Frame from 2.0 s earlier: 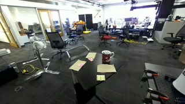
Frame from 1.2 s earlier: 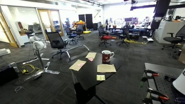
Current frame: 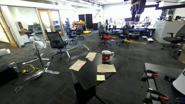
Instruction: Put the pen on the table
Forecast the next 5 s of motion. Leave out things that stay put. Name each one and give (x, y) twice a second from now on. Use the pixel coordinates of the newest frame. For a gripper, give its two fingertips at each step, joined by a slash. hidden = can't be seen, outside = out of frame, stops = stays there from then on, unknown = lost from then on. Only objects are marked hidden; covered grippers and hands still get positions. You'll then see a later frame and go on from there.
gripper: (132, 21)/(136, 21) (129, 22)/(135, 22) (129, 22)/(135, 22) (127, 24)/(133, 23) (120, 27)/(128, 26) (111, 27)/(117, 28) (109, 32)/(114, 33) (109, 32)/(113, 33) (108, 33)/(112, 34) (107, 37)/(112, 39) (107, 41)/(113, 44)

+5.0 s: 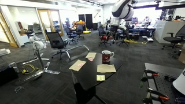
white pen with dark cap: (106, 56) (106, 56) (106, 56) (106, 56) (106, 56) (106, 56) (106, 56) (106, 56) (106, 56) (106, 53) (104, 48)
gripper: (107, 41)/(113, 44) (106, 46)/(112, 49) (106, 47)/(112, 50) (107, 49)/(110, 50) (106, 50)/(110, 51) (105, 52)/(108, 53) (104, 52)/(107, 53) (104, 53)/(106, 55) (105, 54)/(106, 55) (105, 52)/(106, 53) (103, 47)/(104, 47)

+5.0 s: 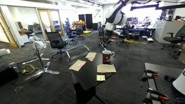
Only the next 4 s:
white pen with dark cap: (104, 48) (101, 43) (100, 48) (99, 53) (99, 58) (97, 61) (96, 62) stops
gripper: (103, 47)/(104, 47) (101, 42)/(102, 43) (99, 47)/(100, 47) (98, 55)/(99, 55) (98, 58)/(98, 58) (97, 59)/(98, 60) (95, 57)/(98, 60) (93, 52)/(97, 56) (95, 45)/(99, 50)

